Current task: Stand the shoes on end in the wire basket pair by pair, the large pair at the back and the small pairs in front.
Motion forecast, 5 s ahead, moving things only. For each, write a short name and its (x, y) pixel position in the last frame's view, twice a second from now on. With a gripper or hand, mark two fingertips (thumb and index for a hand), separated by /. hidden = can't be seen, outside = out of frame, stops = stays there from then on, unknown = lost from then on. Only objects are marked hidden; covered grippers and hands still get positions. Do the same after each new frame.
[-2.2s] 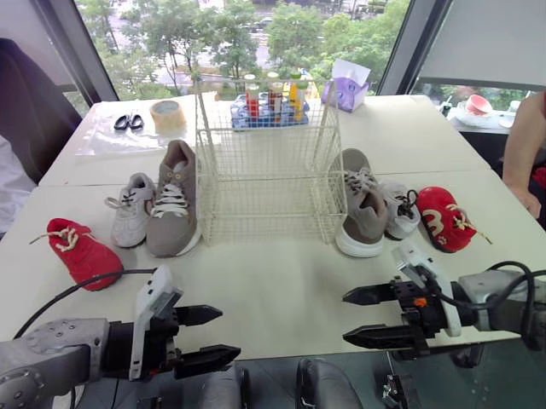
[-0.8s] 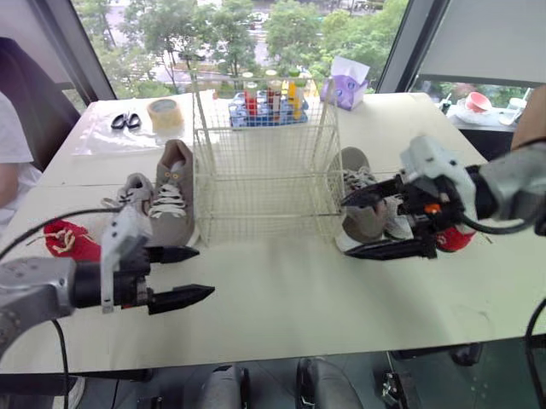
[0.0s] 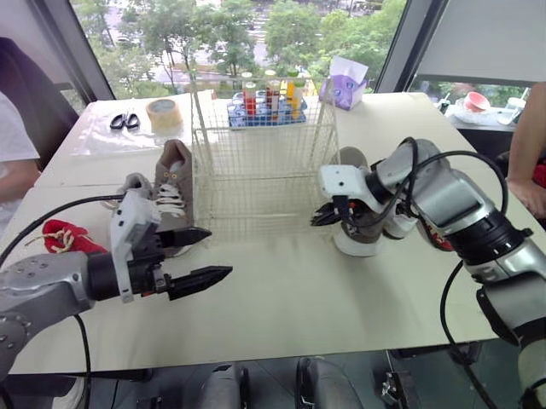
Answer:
cream wire basket: (266, 167) (253, 158) (259, 156) stops
large grey sneaker: (360, 204) (351, 201) (355, 203) (353, 203) (350, 201) (353, 193) (376, 107) (363, 9) (255, 48) (240, 61) (238, 49)
small red shoe: (444, 219) (436, 216) (441, 216) (438, 216) (433, 216) (437, 215) (439, 215) stops
left gripper: (212, 233)/(233, 268) (216, 230)/(237, 264) (230, 228)/(250, 261) (266, 233)/(288, 265) (262, 241)/(283, 273) (252, 238)/(272, 268) (196, 152)/(210, 167) (120, 42)/(127, 32) (147, 36)/(156, 15) (165, 44)/(175, 30) (172, 51)/(176, 36)
right gripper: (314, 213)/(311, 224) (301, 197)/(299, 209) (322, 173)/(316, 200) (382, 199)/(354, 208) (371, 207)/(349, 210) (367, 199)/(354, 204) (407, 112)/(397, 119) (416, 0)/(410, 7) (325, 25)/(317, 46) (320, 18)/(302, 68) (316, 21)/(299, 48)
hand on the right: (529, 207)/(543, 217) (514, 201)/(529, 212) outside (524, 209)/(537, 221) (514, 202)/(527, 214) (514, 199)/(526, 211) outside outside outside outside outside

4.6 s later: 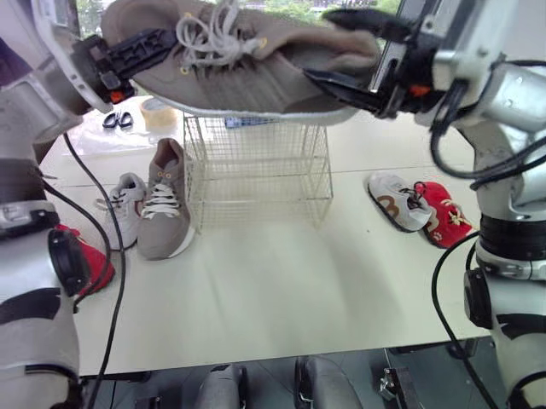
large grey sneaker: (241, 62) (238, 46) (235, 30) (266, 47) (270, 50) (290, 10) (291, 43) (286, 82) (291, 99) (299, 101) (303, 101)
left gripper: (167, 47)/(177, 35) (173, 52)/(176, 37) (178, 56)/(175, 38) (196, 77)/(196, 65) (200, 87)/(202, 75) (205, 130)/(231, 133) (190, 186)/(222, 195) (180, 184)/(214, 192) (178, 179)/(213, 185) (152, 149)/(181, 153) (130, 130)/(151, 134)
right gripper: (322, 14)/(302, 71) (314, 22)/(298, 43) (305, 30)/(294, 14) (294, 21)/(285, 7) (299, 26)/(291, 13) outside (302, 11)/(296, 17) (293, 65)/(285, 79) (320, 70)/(304, 97) (367, 67)/(349, 106) (356, 134)/(349, 181)

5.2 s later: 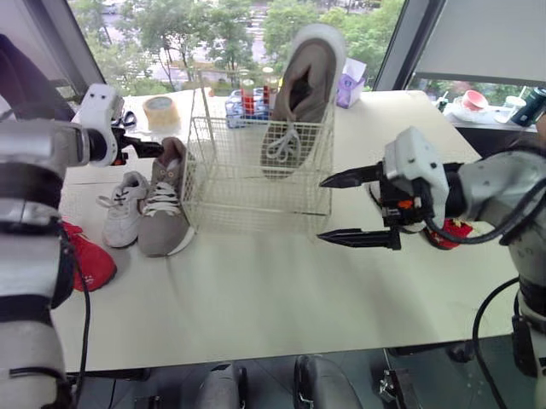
cream wire basket: (257, 163) (257, 163) (263, 160) (270, 158) (270, 158) (265, 160) (265, 164) stops
large grey sneaker: (305, 101) (307, 101) (310, 97) (317, 100) (313, 104) stops
large grey sneaker: (166, 200) (166, 200) (148, 137) (179, 13) (246, 34) (239, 68) (234, 95) (232, 95) (234, 100) stops
small white sneaker: (398, 203) (398, 203) (398, 203) (409, 206) (404, 205) stops
small white sneaker: (125, 211) (125, 211) (119, 203) (135, 199) (131, 201) stops
small red shoe: (442, 215) (442, 215) (442, 215) (452, 220) (448, 218) stops
left gripper: (145, 143)/(164, 150) (165, 165)/(172, 167) (136, 104)/(147, 105) outside (230, 4)/(247, 15) (205, 34)/(217, 31) (198, 85)/(221, 89) (174, 117)/(213, 132) (248, 228)/(273, 251) (260, 237)/(286, 268) (254, 234)/(282, 263)
right gripper: (319, 185)/(317, 236) (318, 180)/(305, 227) (333, 167)/(317, 212) (350, 120)/(328, 161) (358, 120)/(332, 159) (351, 123)/(326, 159) (341, 126)/(317, 161) (368, 132)/(339, 156) (444, 193)/(404, 195) (435, 218)/(398, 223) (435, 210)/(404, 219)

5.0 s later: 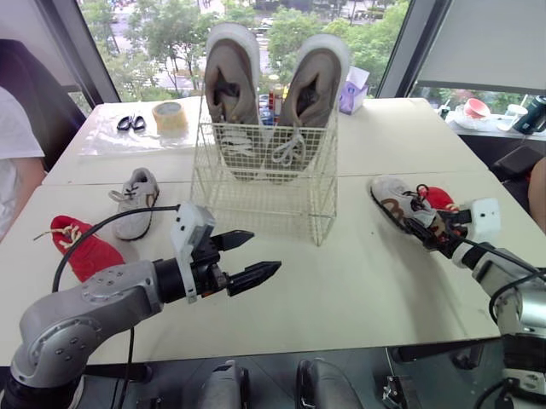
small white sneaker: (404, 204) (402, 204) (398, 191) (443, 77) (337, 19) (292, 38) (279, 27) (266, 16) (257, 8) (262, 15) (267, 23)
left gripper: (254, 234)/(282, 263) (251, 233)/(278, 261) (221, 198)/(247, 219) (167, 74)/(180, 69) (200, 4)/(213, 0) (237, 26)/(251, 14) (230, 22)/(238, 9) (222, 18)/(225, 4) (217, 21)/(218, 6) (224, 47)/(231, 35) (230, 74)/(244, 64)
right gripper: (435, 210)/(404, 219) (415, 203)/(396, 207) (412, 189)/(398, 194) (458, 84)/(444, 89) (352, 7)/(340, 19) (328, 24)/(314, 60) (331, 15)/(317, 38) (333, 7)/(320, 17) (335, 0)/(323, 0) (337, 0)/(325, 0) (339, 0)/(328, 0)

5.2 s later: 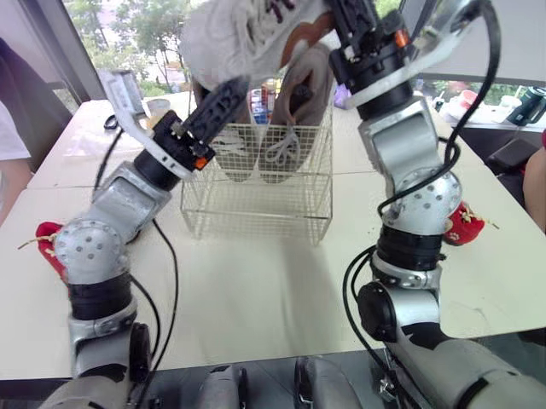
small white sneaker: (269, 26) (295, 60) (311, 143) (304, 162) (304, 166) (306, 166) (311, 166) stops
small white sneaker: (125, 207) (125, 207) (125, 207) (125, 207) (125, 207) (127, 206) (129, 205) (113, 144) (156, 90) (231, 81) (241, 132)
left gripper: (233, 84)/(249, 76) (213, 150)/(246, 153) (198, 179)/(235, 183) (174, 177)/(211, 180) (131, 165)/(164, 167) (98, 165)/(111, 169) (118, 182)/(126, 185) (102, 130)/(108, 132) (142, 68)/(149, 67) (216, 52)/(225, 47) (228, 117)/(237, 115)
right gripper: (340, 0)/(328, 0) (357, 37)/(348, 46) (312, 99)/(305, 122) (320, 99)/(309, 143) (340, 89)/(332, 142) (296, 187)/(304, 241) (294, 178)/(295, 231) (301, 163)/(296, 214) (310, 152)/(301, 197) (319, 144)/(307, 183) (318, 141)/(303, 179)

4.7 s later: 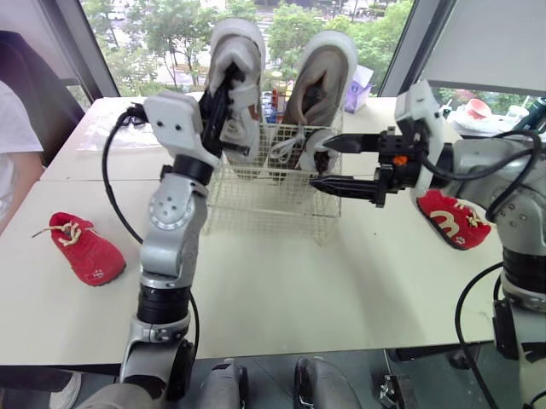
small white sneaker: (235, 102) (245, 152) (245, 164) (245, 164) (245, 164) (245, 164) (245, 164) (245, 164) (242, 165) stops
small red shoe: (451, 216) (451, 216) (451, 216) (451, 216) (451, 216) (451, 216) (451, 216) (449, 214) (449, 199) (388, 135) (284, 44)
left gripper: (223, 80)/(230, 75) (231, 142)/(241, 142) (200, 134)/(246, 146) (232, 182)/(266, 204) (264, 231)/(287, 262) (272, 244)/(290, 279) (265, 234)/(281, 268) (257, 229)/(274, 262) (228, 187)/(245, 211) (201, 121)/(212, 125) (187, 56)/(187, 38)
right gripper: (322, 143)/(309, 181) (316, 140)/(299, 177) (317, 147)/(301, 183) (382, 164)/(356, 187) (447, 180)/(411, 192) (479, 200)/(438, 204) (489, 221)/(448, 221) (471, 221)/(438, 222) (458, 202)/(436, 208) (400, 139)/(383, 155) (303, 47)/(288, 80)

